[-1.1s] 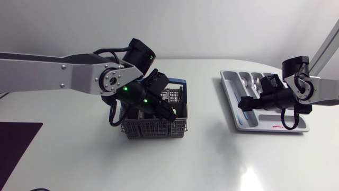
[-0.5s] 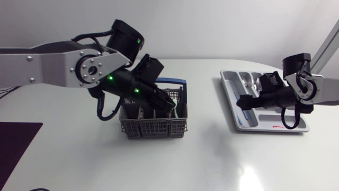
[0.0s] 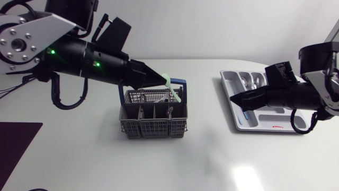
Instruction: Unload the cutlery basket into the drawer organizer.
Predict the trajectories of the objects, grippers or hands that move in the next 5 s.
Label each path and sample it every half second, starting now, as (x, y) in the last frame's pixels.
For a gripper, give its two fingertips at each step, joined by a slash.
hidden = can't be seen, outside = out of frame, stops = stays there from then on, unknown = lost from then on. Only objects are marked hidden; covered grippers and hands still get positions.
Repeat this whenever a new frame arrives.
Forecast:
light green plastic spoon: (171, 87) (183, 100) (194, 120) (198, 127) (201, 133) (204, 135) (217, 127) (239, 119) (265, 113) (281, 111) (282, 114)
robot's left gripper: (166, 82)/(166, 82) (183, 95)/(183, 95) (192, 120)/(192, 120) (195, 125)/(195, 125) (200, 127)/(200, 127) (200, 127)/(200, 127) (184, 106)/(196, 120) (160, 82)/(176, 94) (146, 76)/(163, 89) (142, 82)/(159, 95) (142, 83)/(158, 97)
robot's right gripper: (229, 100)/(248, 95) (210, 122)/(226, 102) (198, 137)/(208, 113) (192, 133)/(196, 120) (194, 136)/(195, 135) (197, 138)/(198, 137) (207, 133)/(207, 133) (229, 119)/(229, 119) (266, 107)/(266, 107) (281, 117)/(281, 117) (284, 119)/(284, 119)

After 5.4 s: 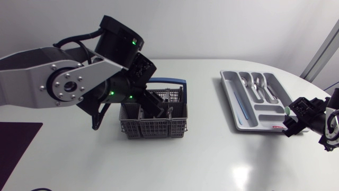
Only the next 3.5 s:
light green plastic spoon: (282, 117) (280, 121) (278, 125) stops
robot's left gripper: (144, 85)/(160, 99) (145, 87)/(160, 102) (150, 91)/(165, 107) (158, 94)/(171, 108) (143, 94)/(157, 107) (141, 96)/(155, 109) stops
robot's right gripper: (285, 118)/(299, 107) (287, 116)/(308, 102) (280, 122)/(303, 109) (248, 124)/(267, 113) (199, 110)/(216, 105) (178, 108)/(195, 107) (167, 106)/(180, 106) (165, 109)/(174, 110)

